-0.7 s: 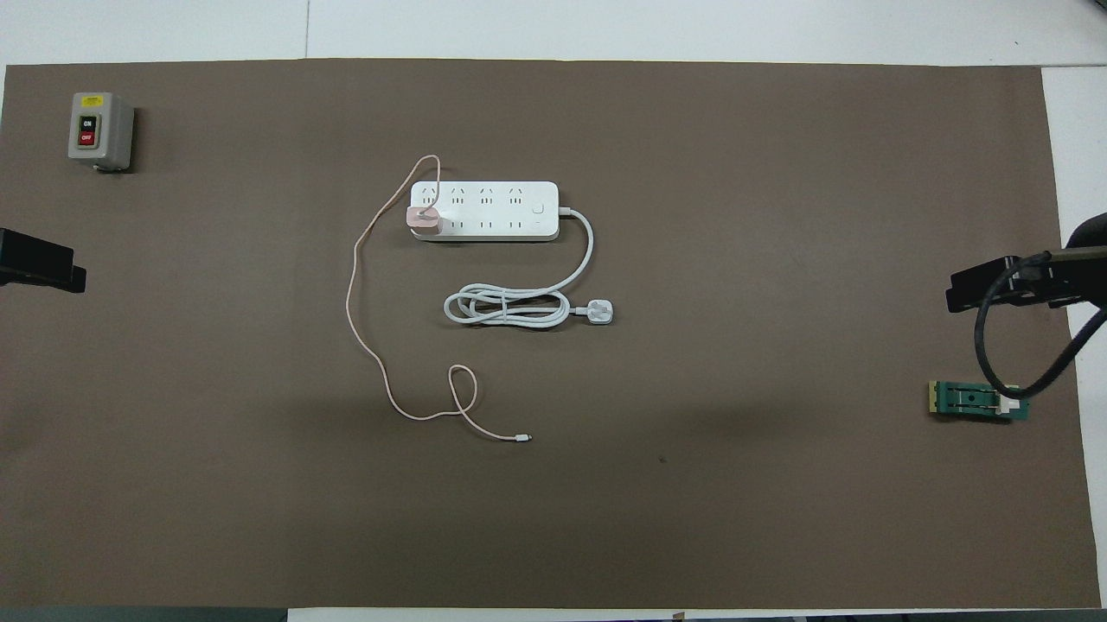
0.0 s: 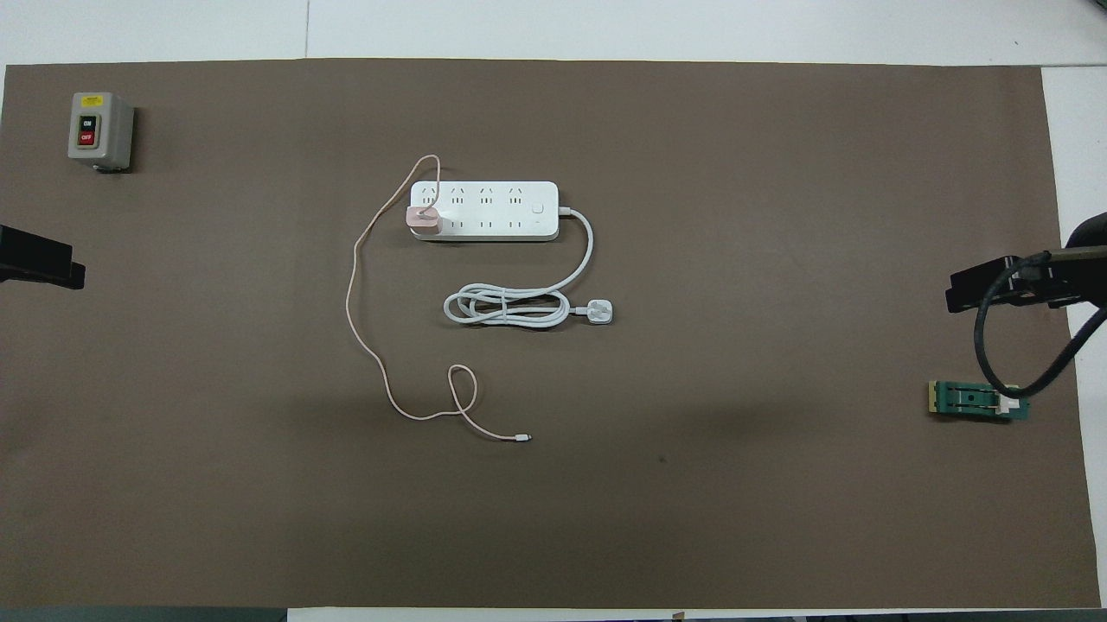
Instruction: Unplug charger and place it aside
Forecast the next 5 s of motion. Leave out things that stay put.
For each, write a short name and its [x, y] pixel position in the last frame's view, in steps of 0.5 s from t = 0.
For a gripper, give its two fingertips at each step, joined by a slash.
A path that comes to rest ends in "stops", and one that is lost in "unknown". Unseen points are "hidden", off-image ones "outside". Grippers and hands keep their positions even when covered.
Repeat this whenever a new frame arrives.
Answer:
pink charger with cable: [424, 218] [424, 218] [424, 218] [424, 218] [424, 218] [424, 218] [424, 218] [424, 218] [424, 218] [413, 211] [306, 209]
robot's left gripper: [71, 277]/outside [78, 275]/outside [89, 266]/outside [214, 223]/[142, 278] [287, 191]/[250, 259] [363, 180]/[362, 246] [414, 191]/[416, 251] [426, 190]/[429, 240] [427, 209]/[428, 229] [426, 208]/[427, 228] [311, 170]/[312, 193]
robot's right gripper: [1049, 297]/[955, 301] [1032, 305]/[938, 311] [909, 305]/[820, 294] [728, 300]/[662, 264] [601, 299]/[562, 244] [540, 277]/[520, 218] [523, 242]/[510, 184] stops

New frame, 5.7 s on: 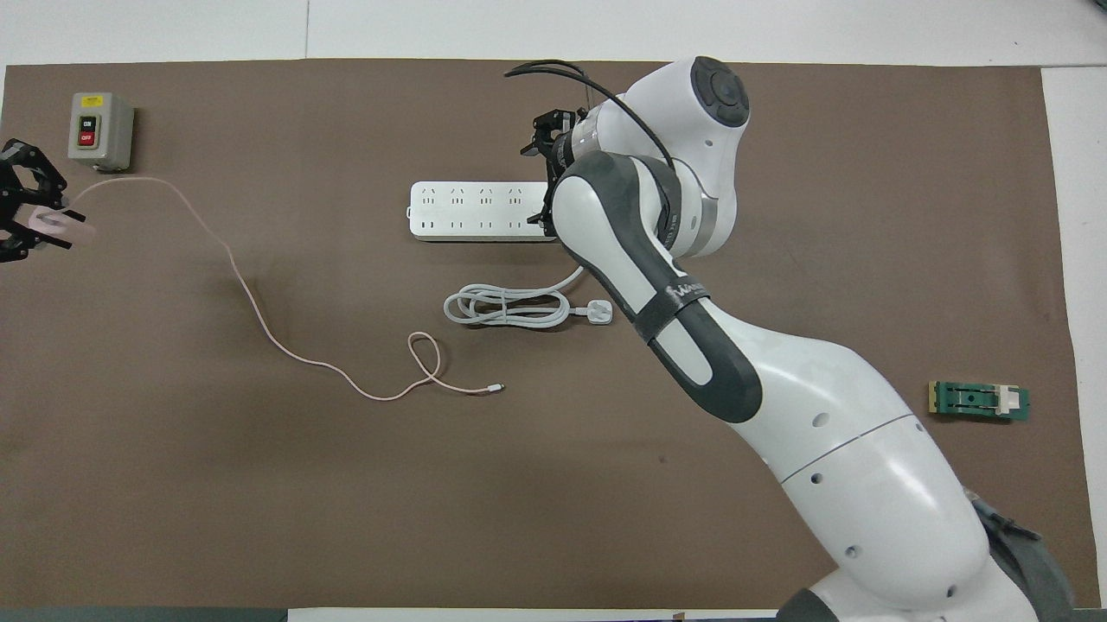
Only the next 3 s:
pink charger with cable: [50, 221] [80, 249] [172, 340] [180, 347] stops
robot's left gripper: [74, 217]/[62, 239] [107, 246]/[90, 264] [138, 248]/[88, 292] [133, 243]/[65, 280] [72, 280]/outside [101, 297]/[10, 310] [120, 287]/[30, 296]
robot's right gripper: [532, 217]/[526, 154] [634, 195]/[609, 126] [796, 185]/[740, 126] [918, 171]/[840, 146] [1021, 189]/[929, 189] [1060, 273]/[965, 281] [1062, 287]/[967, 291]

